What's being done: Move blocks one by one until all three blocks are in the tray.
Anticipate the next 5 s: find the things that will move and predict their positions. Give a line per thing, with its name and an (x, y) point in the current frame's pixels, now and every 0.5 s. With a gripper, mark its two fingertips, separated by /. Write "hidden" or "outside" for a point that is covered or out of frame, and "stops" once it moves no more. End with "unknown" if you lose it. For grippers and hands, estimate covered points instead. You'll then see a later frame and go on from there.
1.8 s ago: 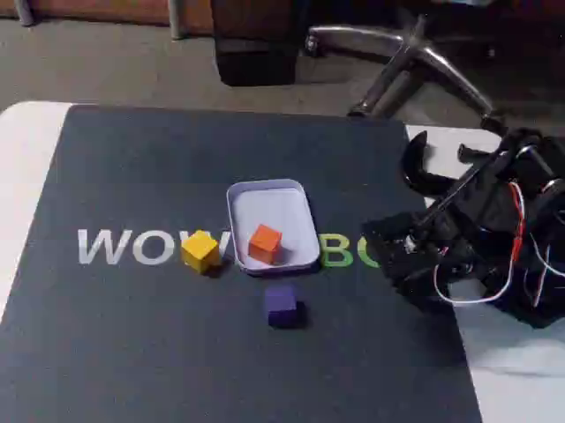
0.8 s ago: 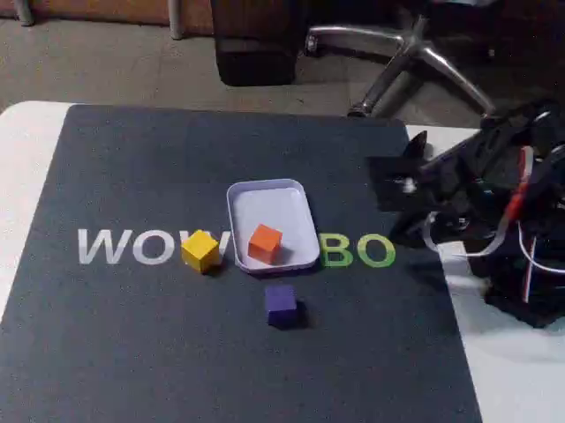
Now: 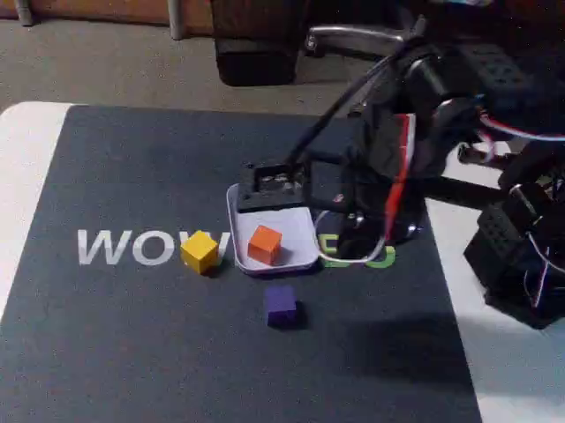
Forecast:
purple cube: (281, 306) (281, 306) (281, 306) (281, 306) (281, 306) (280, 299) (284, 228) (292, 189) (278, 200) (266, 211) (266, 211)
gripper: (338, 257)/(338, 259) (315, 269)/(318, 301) (306, 271)/(309, 313) (297, 281)/(300, 323) (284, 284)/(284, 325) (278, 282)/(278, 303) (282, 240)/(279, 260) (300, 174)/(290, 186) (304, 183)/(291, 214) (278, 220)/(270, 258) (237, 236)/(215, 272)

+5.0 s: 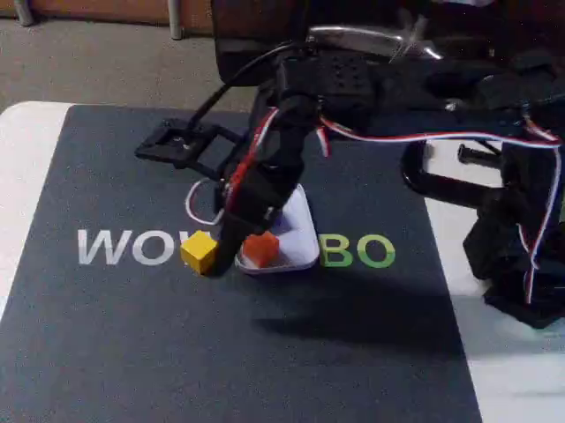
yellow cube: (200, 251) (200, 251) (200, 251) (201, 252) (207, 228) (226, 186) (289, 175) (298, 189) (298, 206) (292, 223) (290, 226)
gripper: (237, 236)/(215, 272) (214, 226)/(181, 255) (213, 237)/(181, 266) (210, 243)/(183, 266) (211, 226)/(195, 238) (231, 183)/(216, 196) (291, 172)/(284, 188) (297, 186)/(293, 202) (298, 202)/(297, 219) (300, 210)/(300, 243) (324, 205)/(330, 245)

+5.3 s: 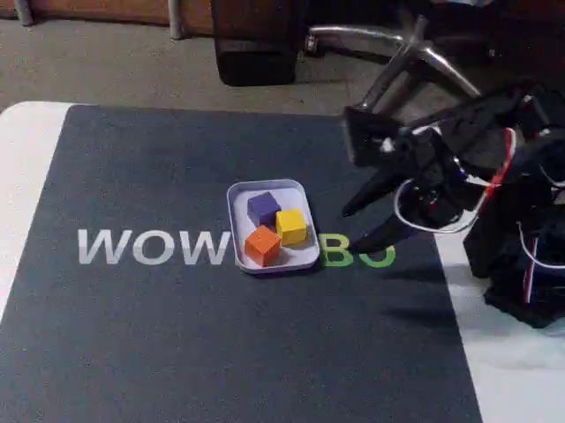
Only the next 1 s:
gripper: (341, 217)/(349, 250) (378, 274)/(378, 274) (393, 284)/(397, 291)

